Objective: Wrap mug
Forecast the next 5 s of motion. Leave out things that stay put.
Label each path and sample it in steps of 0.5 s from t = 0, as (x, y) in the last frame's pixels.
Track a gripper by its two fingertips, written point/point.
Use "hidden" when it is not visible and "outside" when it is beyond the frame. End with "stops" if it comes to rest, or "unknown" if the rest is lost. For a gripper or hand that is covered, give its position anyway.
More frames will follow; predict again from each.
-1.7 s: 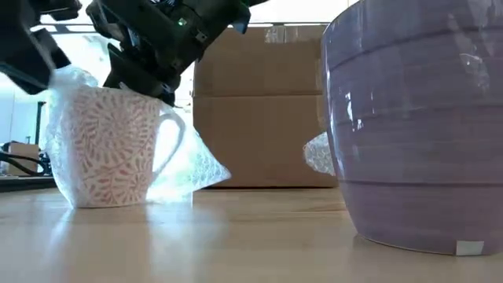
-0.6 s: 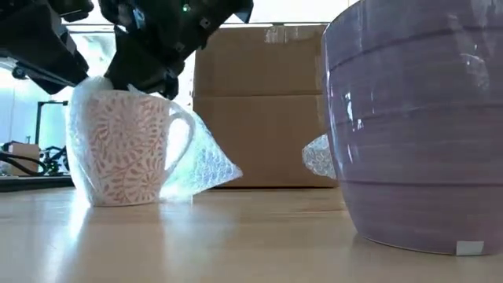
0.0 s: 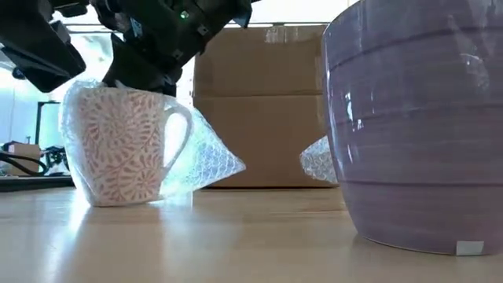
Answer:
pink patterned mug: (129, 146) (130, 147) (132, 147) (134, 147) (138, 148) (143, 148) (149, 147) (146, 145) (148, 146) (151, 147) (152, 148)
small bubble wrap sheet: (142, 145) (144, 146) (146, 147) (150, 147) (155, 148) (160, 147) (163, 146) (161, 144) (162, 146) stops
left gripper: (84, 68)/(80, 72) (93, 78)/(88, 81) (102, 87)/(97, 91) (103, 95)/(98, 99) (99, 102)/(96, 105) (96, 106)/(93, 109) (94, 95)/(92, 97) (94, 81)/(98, 76) (109, 88)/(104, 94) (113, 86)/(108, 92) (110, 75)/(105, 81)
right gripper: (99, 87)/(108, 93) (102, 85)/(110, 91) (105, 83)/(112, 89) (111, 85)/(117, 91) (118, 92)/(125, 96) (124, 94)/(131, 98) (123, 84)/(130, 89) (126, 93)/(135, 96) (126, 90)/(135, 95) (121, 64)/(129, 76) (118, 48)/(125, 65)

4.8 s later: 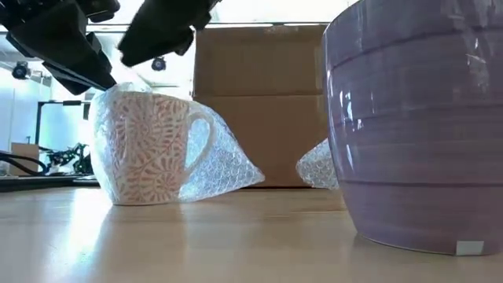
left gripper: (116, 85)/(111, 91) (102, 60)/(97, 65) (87, 35)/(83, 39) (72, 9)/(69, 13) (99, 24)/(95, 28) (101, 50)/(97, 54) (97, 38)/(93, 43) (102, 29)/(98, 35) (108, 21)/(104, 26) outside outside
right gripper: (118, 48)/(125, 65) outside outside outside outside outside (236, 67)/(245, 72) outside outside outside outside

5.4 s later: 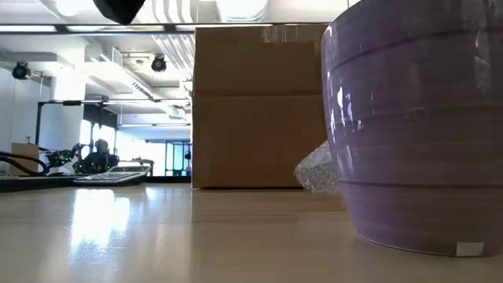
large bubble wrap sheet: (369, 165) (363, 173) (355, 169) (350, 167) (349, 166) (344, 145) (322, 116) (286, 122) (253, 133) (240, 139) (240, 142)
left gripper: outside outside outside (268, 34)/(262, 44) (264, 49)/(259, 59) (279, 30)/(274, 41) (301, 5)/(297, 16) outside (194, 82)/(186, 90) (180, 86)/(173, 95) (157, 93)/(151, 104)
right gripper: outside outside outside outside outside outside outside (261, 53)/(268, 59) (230, 58)/(238, 63) (225, 59)/(232, 64) (237, 57)/(242, 62)

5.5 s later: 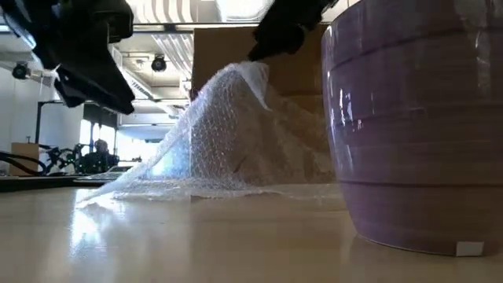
large bubble wrap sheet: (240, 145) (240, 152) (240, 159) (236, 168) (231, 178) (225, 189) (224, 193) (226, 193) (229, 195) (233, 197) (235, 197)
purple mug: (444, 122) (444, 122) (444, 122) (444, 122) (444, 122) (444, 122) (444, 122) (444, 122) (444, 122) (444, 122) (431, 107)
left gripper: (134, 100)/(130, 112) (160, 108)/(156, 121) (187, 116)/(182, 129) (187, 116)/(182, 127) (168, 111)/(164, 119) (150, 105)/(147, 110) (211, 56)/(206, 65) (185, 120)/(179, 126) (169, 136)/(164, 140) (198, 89)/(193, 98) (199, 102)/(193, 113)
right gripper: (248, 55)/(252, 61) (271, 37)/(274, 42) (293, 18)/(296, 23) outside outside outside outside outside outside outside outside

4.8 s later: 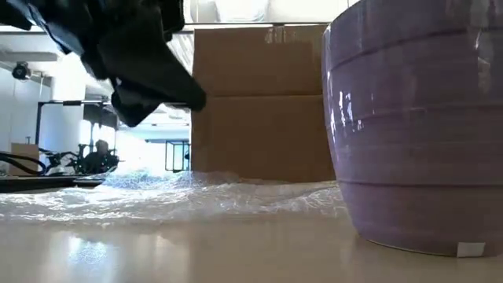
large bubble wrap sheet: (234, 197) (236, 198) (238, 198) (241, 200) (245, 205) (248, 208) (249, 201) (253, 183) (250, 166) (228, 153) (231, 153)
purple mug: (444, 122) (411, 84) (378, 46) (325, 54) (280, 116) (284, 142) stops
left gripper: (205, 97)/(200, 109) (189, 108)/(183, 118) (173, 119)/(167, 127) (148, 161)/(141, 169) (125, 192)/(116, 202) (128, 127)/(118, 139) (141, 79)/(135, 92) (162, 79)/(157, 91) (186, 76)/(182, 88) (222, 69)/(217, 80) (256, 80)/(250, 89)
right gripper: outside outside outside outside (280, 104)/(276, 94) (313, 103)/(323, 86) (366, 60)/(395, 43) (407, 64)/(427, 63) (414, 57)/(425, 67) (306, 26)/(313, 32) (293, 75)/(301, 80)

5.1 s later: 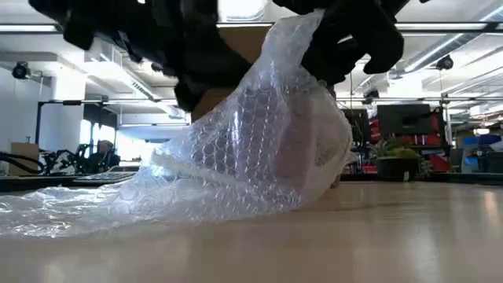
large bubble wrap sheet: (232, 153) (237, 154) (238, 153) (239, 151) (239, 150) (237, 149) (237, 149) (241, 149) stops
left gripper: (263, 82)/(256, 90) (271, 90)/(263, 99) (271, 93)/(263, 101) (271, 95)/(263, 103) (271, 97)/(263, 104) (268, 76)/(260, 85) (266, 52)/(259, 62) (267, 74)/(259, 82) (265, 90)/(258, 98) (256, 90)/(248, 97) (226, 57)/(222, 72)
right gripper: (291, 85)/(299, 90) (299, 85)/(307, 90) (305, 76)/(312, 80) (310, 67)/(318, 70) (310, 89)/(321, 92) (293, 97)/(303, 101) (290, 99)/(299, 102) (295, 91)/(304, 94) (299, 86)/(309, 89) (303, 90)/(313, 93) (305, 91)/(314, 94)

